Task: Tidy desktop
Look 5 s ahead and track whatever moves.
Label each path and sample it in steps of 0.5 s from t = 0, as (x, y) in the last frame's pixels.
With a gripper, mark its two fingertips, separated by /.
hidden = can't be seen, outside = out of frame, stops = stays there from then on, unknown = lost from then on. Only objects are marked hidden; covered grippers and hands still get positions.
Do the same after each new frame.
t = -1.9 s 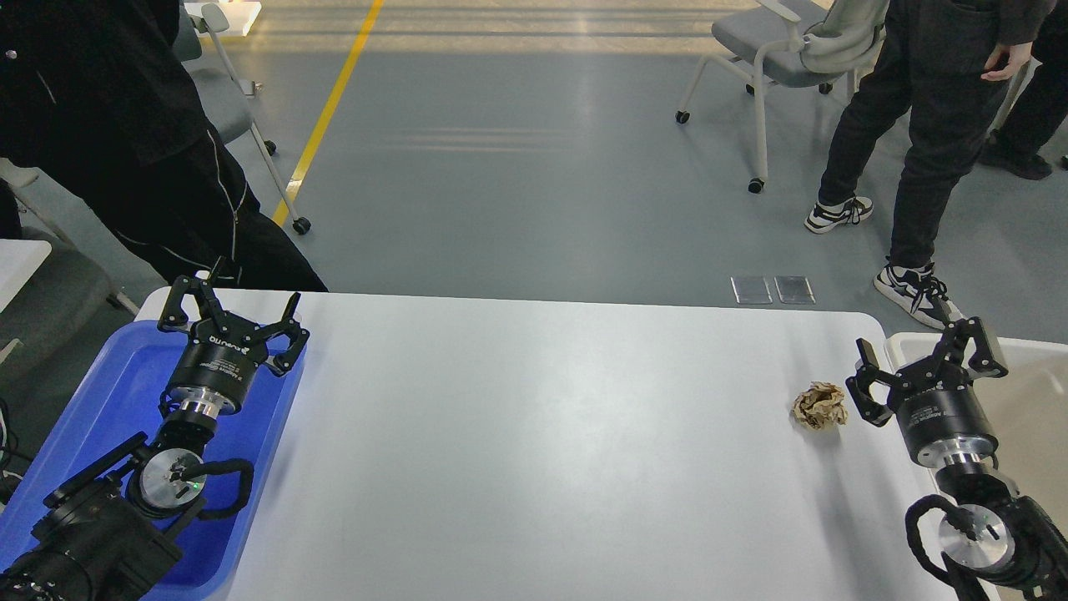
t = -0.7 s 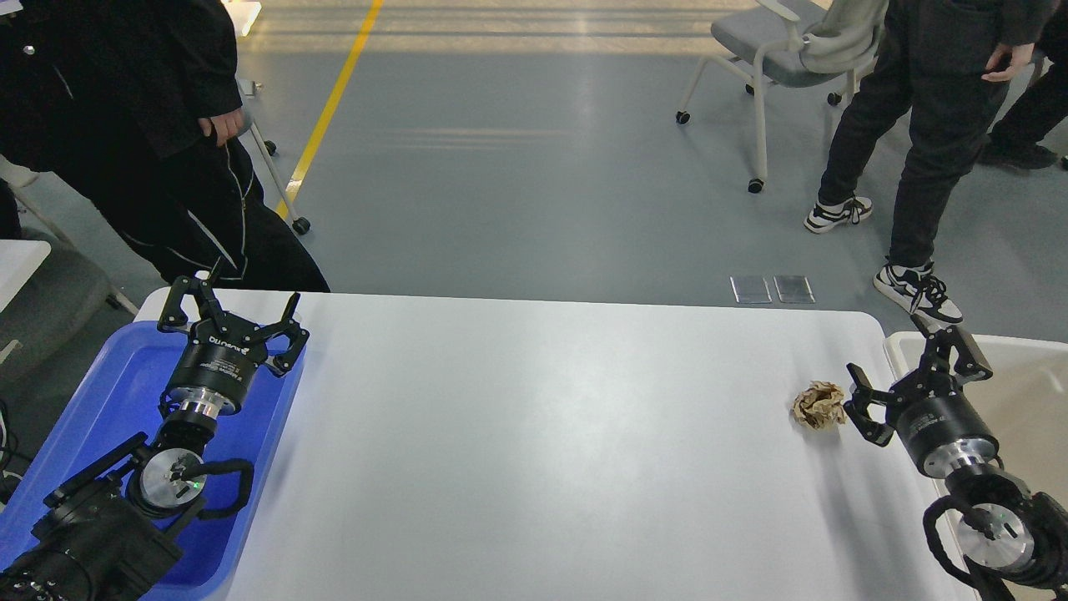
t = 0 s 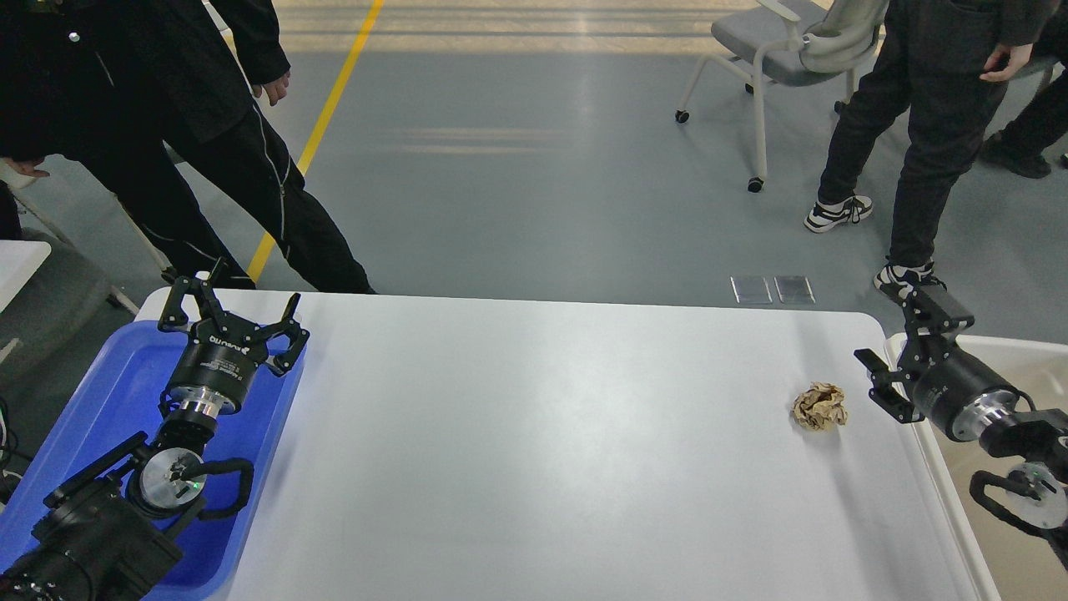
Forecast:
crumpled brown paper ball: (819, 406) (819, 406) (819, 406) (819, 406) (822, 405) (823, 403) (823, 402) (824, 402) (824, 395) (808, 388) (790, 381)
robot's right gripper: (892, 279)/(870, 338) (822, 305)/(847, 349) (811, 358)/(865, 373) (804, 373)/(863, 378) (781, 376)/(839, 381) (782, 380)/(842, 384) (785, 383)/(845, 385) (790, 382)/(827, 384) (816, 386)/(816, 386) (804, 384)/(804, 384) (780, 373)/(780, 373)

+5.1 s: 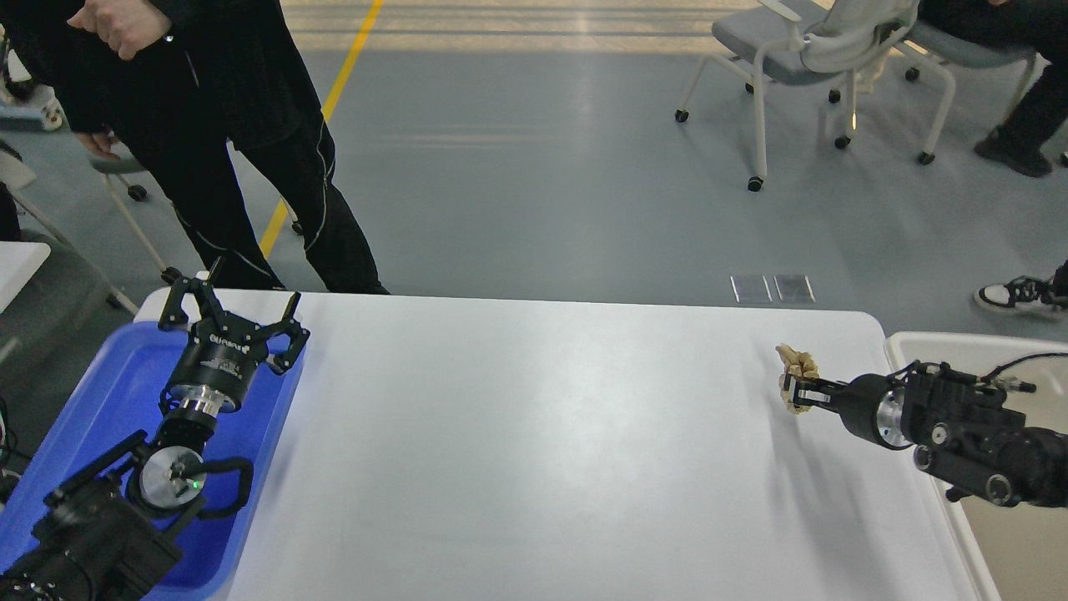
crumpled brown paper ball: (798, 377) (849, 329) (924, 280) (1015, 290) hidden hidden (1066, 484) (1063, 496) hidden hidden hidden
robot's right gripper: (785, 370)/(785, 370) (836, 319)/(836, 319) (908, 266)/(908, 266) (999, 277)/(999, 277) outside outside outside outside outside outside (1066, 371)/(1051, 434)

